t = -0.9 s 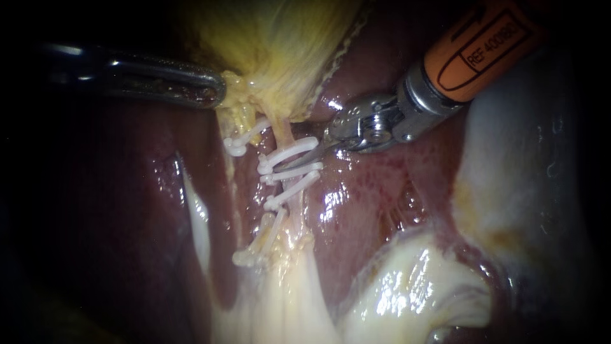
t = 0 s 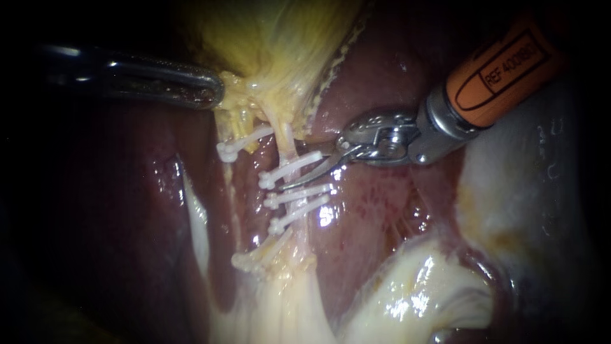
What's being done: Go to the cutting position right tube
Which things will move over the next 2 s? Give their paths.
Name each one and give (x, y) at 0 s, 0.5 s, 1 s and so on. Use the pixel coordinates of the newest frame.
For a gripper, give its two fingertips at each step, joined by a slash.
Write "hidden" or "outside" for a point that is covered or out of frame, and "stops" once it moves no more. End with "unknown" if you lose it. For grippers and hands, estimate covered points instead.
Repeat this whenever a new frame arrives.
pale duct with white clips: (294, 188) (291, 189) (281, 190) stops
right gripper: (280, 188)/(271, 154) (260, 211)/(251, 179) (239, 219)/(226, 188) (233, 224)/(217, 190) (238, 221)/(218, 187)

